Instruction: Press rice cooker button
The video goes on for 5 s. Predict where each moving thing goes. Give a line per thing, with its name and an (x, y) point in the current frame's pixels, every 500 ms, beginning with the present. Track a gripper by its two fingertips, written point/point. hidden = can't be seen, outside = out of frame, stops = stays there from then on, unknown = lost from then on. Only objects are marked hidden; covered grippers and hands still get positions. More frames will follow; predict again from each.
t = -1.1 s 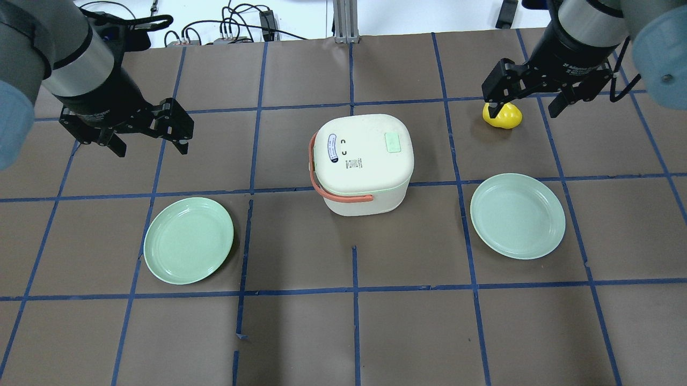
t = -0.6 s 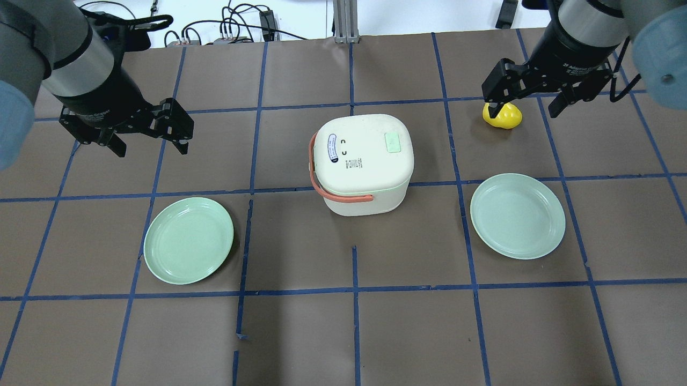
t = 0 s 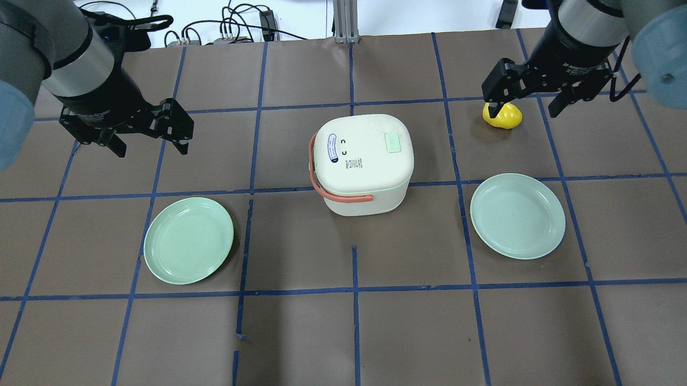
robot's right gripper: (494, 112)/(550, 112) (494, 113)/(550, 113) (494, 112)/(549, 112) (502, 111)/(530, 110) (494, 105)/(495, 105) (439, 108)/(439, 108) (420, 120)/(420, 120) (409, 128)/(409, 128) (400, 131)/(400, 131) (395, 133)/(395, 133) (394, 136)/(394, 136)

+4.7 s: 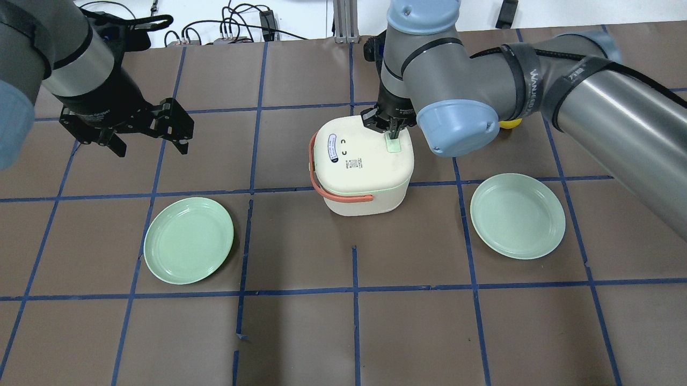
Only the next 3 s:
white rice cooker lid: (364, 153) (365, 153) (364, 148) (352, 138) (317, 129) stops
robot's right gripper: (394, 134)/(395, 133) (396, 135)/(396, 135) (402, 131)/(403, 130) (427, 115)/(434, 114) (461, 87)/(508, 84) (472, 80)/(527, 79) (475, 77)/(531, 78)

